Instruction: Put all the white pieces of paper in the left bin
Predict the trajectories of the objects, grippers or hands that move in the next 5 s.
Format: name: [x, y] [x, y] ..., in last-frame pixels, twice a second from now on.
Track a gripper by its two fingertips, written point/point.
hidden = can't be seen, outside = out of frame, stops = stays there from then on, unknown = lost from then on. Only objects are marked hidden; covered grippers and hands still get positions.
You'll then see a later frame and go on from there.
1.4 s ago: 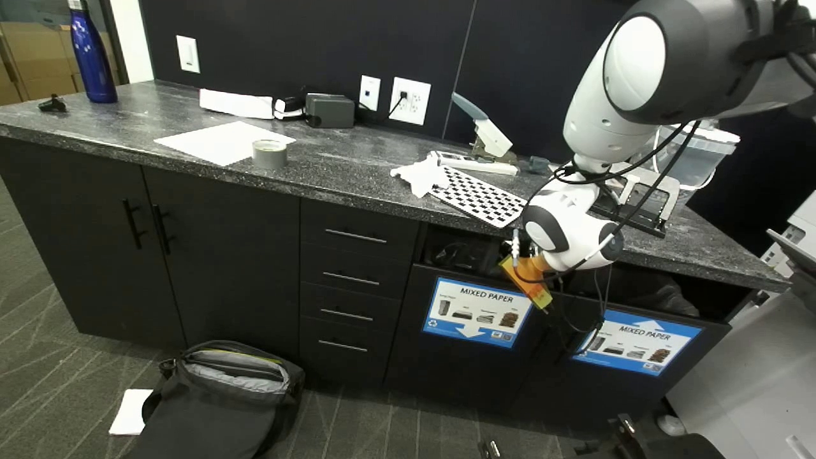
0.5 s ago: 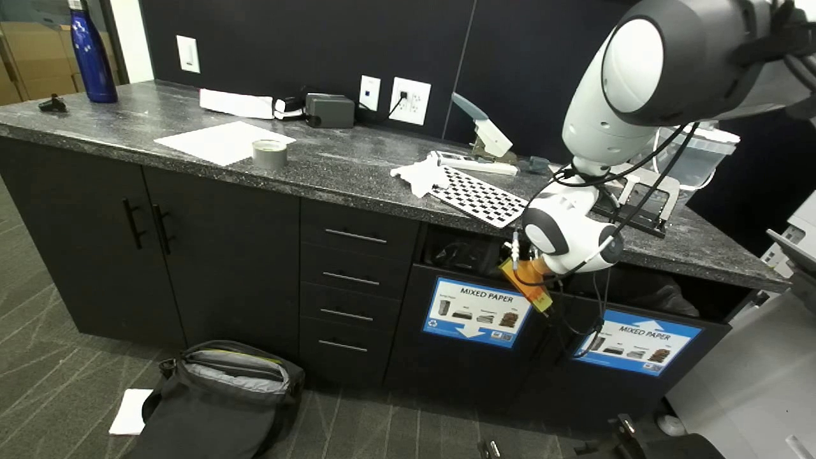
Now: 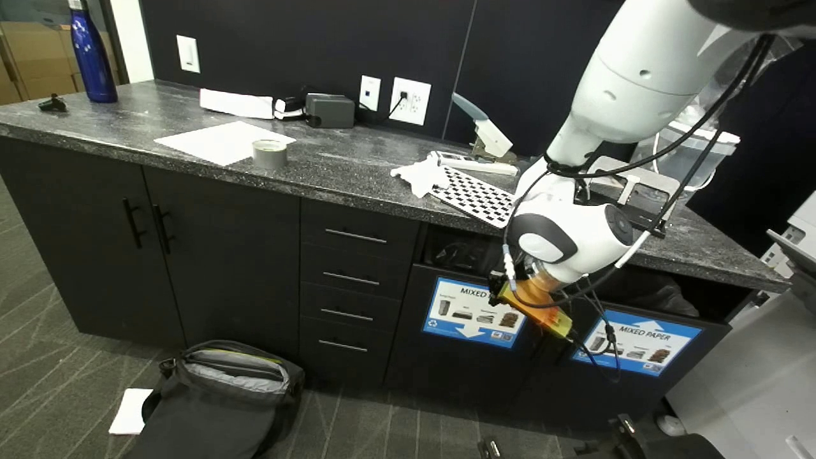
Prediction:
crumpled white paper: [422, 176] [422, 176] [422, 176] [422, 176] [422, 176] [422, 176] [422, 176] [422, 177] [430, 177] [445, 196] [461, 218]
gripper: [494, 302]/[492, 300] [471, 345]/[468, 344] [461, 343]/[457, 343] [459, 246]/[447, 245] [455, 150]/[424, 140] [445, 143]/[412, 131] [448, 167]/[417, 159] [450, 176]/[421, 170] [443, 178]/[430, 176] [456, 191]/[453, 191] [475, 215]/[472, 216]

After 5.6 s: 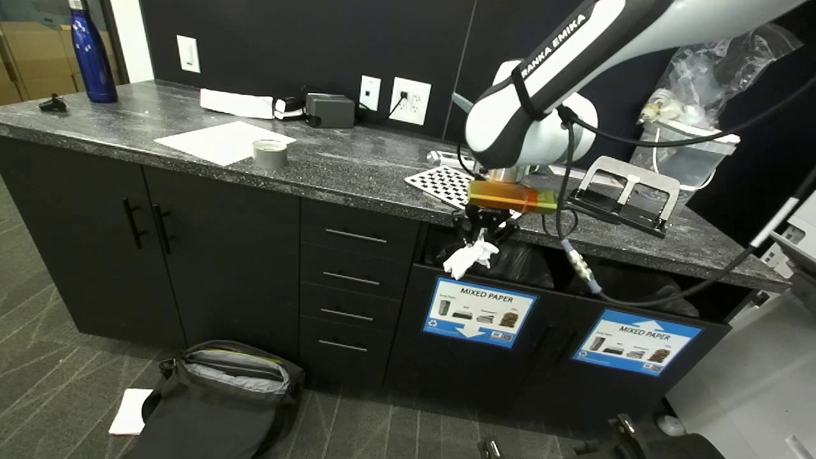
crumpled white paper: [469, 256] [497, 296] [513, 263] [501, 300] [483, 305] [476, 277] [481, 256] [482, 252] hidden hidden hidden
gripper: [477, 257]/[474, 256] [503, 292]/[499, 291] [531, 258]/[528, 257] [511, 311]/[507, 309] [496, 301]/[493, 300] [488, 275]/[485, 274] [490, 261]/[487, 260] [491, 257]/[488, 256] [497, 263]/[480, 256] [500, 264]/[471, 254] [504, 275]/[470, 268]

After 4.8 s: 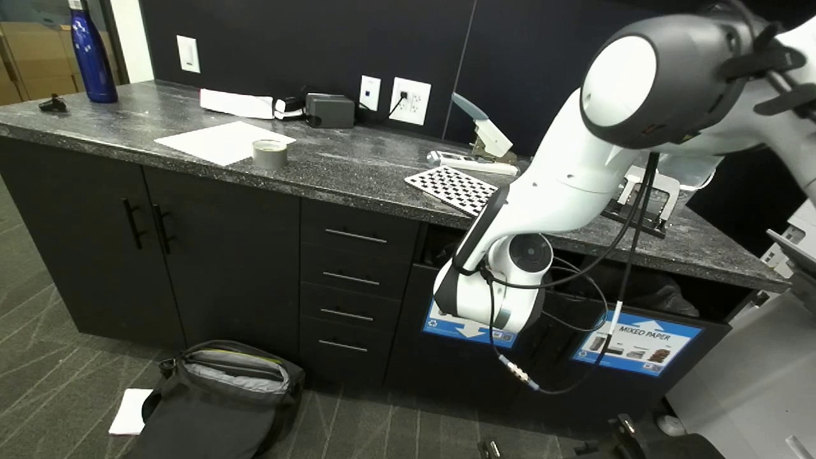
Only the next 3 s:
gripper: [504, 270]/[472, 261] [503, 281]/[467, 277] [544, 299]/[507, 301] [599, 282]/[566, 297] [627, 223]/[595, 236] [720, 139]/[678, 144] [787, 96]/[730, 84]

